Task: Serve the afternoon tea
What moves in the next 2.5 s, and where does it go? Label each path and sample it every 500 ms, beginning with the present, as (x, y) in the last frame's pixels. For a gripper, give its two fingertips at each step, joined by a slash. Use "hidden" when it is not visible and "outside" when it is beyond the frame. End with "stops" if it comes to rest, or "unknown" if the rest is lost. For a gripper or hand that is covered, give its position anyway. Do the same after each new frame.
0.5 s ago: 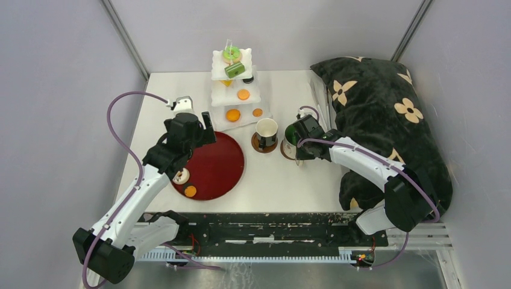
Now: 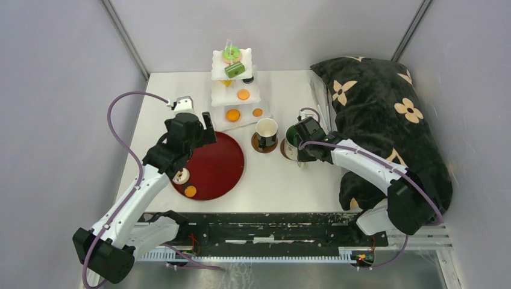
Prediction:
robot's left gripper: (188, 134)/(212, 130) (188, 134)/(212, 130) (188, 134)/(212, 130) (188, 134)/(212, 130) (188, 134)/(212, 130) (188, 122)/(212, 116)
robot's right gripper: (300, 157)/(302, 157) (301, 156)/(304, 156) (299, 156)/(302, 156) (298, 156)/(301, 156) (289, 152)/(308, 150) (299, 104)/(326, 103)

